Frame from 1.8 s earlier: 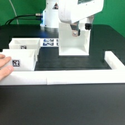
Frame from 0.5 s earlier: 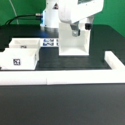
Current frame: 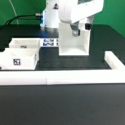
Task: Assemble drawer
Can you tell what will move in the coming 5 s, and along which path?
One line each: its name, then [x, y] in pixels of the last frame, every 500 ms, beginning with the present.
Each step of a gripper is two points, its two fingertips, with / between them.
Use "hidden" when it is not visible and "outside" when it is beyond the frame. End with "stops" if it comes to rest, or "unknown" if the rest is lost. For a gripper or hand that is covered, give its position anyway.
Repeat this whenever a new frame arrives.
white drawer housing box: [75, 37] [75, 37] [75, 37] [75, 37] [75, 37] [75, 37] [75, 37] [75, 37] [75, 37] [75, 37] [75, 40]
gripper: [77, 35]/[87, 29] [77, 34]/[87, 29] [80, 23]/[95, 20] [79, 23]/[94, 20] [78, 15]/[96, 14] [78, 15]/[96, 14] [78, 18]/[96, 17] [80, 24]/[96, 23] [85, 24]/[91, 24] [87, 24]/[88, 24] [87, 25]/[88, 25]

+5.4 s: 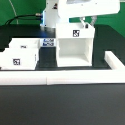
white drawer housing box: [75, 44] [80, 51] [83, 53] [80, 51] [85, 48] [86, 48] [90, 48] [94, 48] [98, 50] [98, 51] [99, 52]
gripper: [88, 29]/[89, 29] [95, 34]/[96, 34] [97, 36]/[99, 36] [99, 35]/[100, 35] [105, 34]/[106, 33] [103, 34]/[105, 34] [106, 32]/[107, 32] [109, 35]/[109, 35] [113, 36]/[113, 36] [114, 39]/[115, 39] [115, 41]/[116, 41]

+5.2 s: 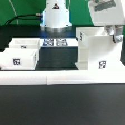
gripper: [115, 41]/[116, 41] [112, 39]/[122, 40] [100, 25]/[113, 22] [93, 20]/[109, 16] [75, 23]/[97, 19] [71, 23]/[93, 20] [44, 26]/[66, 24] [42, 28]/[63, 26] [35, 34]/[55, 33] [26, 45]/[46, 44] [23, 49]/[43, 49]

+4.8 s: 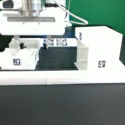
white drawer with knob: [19, 59] [19, 59] [19, 59] [19, 59] [19, 58] [18, 58] [19, 57] [21, 53] [24, 54] [28, 56] [31, 57]
gripper: [23, 49]/[43, 49] [23, 49]/[43, 49] [24, 55]/[44, 55] [24, 58]/[43, 58] [26, 59]/[43, 59] [34, 59]/[35, 59] [34, 58]/[35, 58] [36, 54]/[37, 54] [36, 54]/[38, 54] [40, 54]/[41, 54] [38, 54]/[39, 54]

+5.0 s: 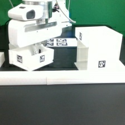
white drawer with knob: [31, 57] [36, 58] [40, 59] [45, 60] [49, 59] [52, 60] [53, 60] [51, 60] [49, 61] [53, 62] [55, 62]
gripper: [38, 54]/[39, 54] [42, 55]/[42, 54] [40, 55]/[40, 54] [40, 55]/[41, 54] [43, 56]/[43, 56] [50, 56]/[50, 56] [50, 56]/[50, 56] [43, 56]/[43, 55] [41, 56]/[41, 56] [49, 59]/[49, 58] [50, 59]/[50, 58]

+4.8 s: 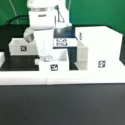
white drawer with knob: [54, 63] [57, 62] [60, 62] [64, 63] [67, 63] [69, 63] [71, 63] [71, 63] [72, 63] [73, 63] [73, 63]
gripper: [49, 59]/[49, 58] [51, 59]/[51, 58] [55, 59]/[55, 58] [56, 60]/[56, 59] [60, 60]/[60, 59] [60, 60]/[60, 60] [62, 60]/[62, 60] [62, 60]/[62, 60] [63, 61]/[63, 60] stops

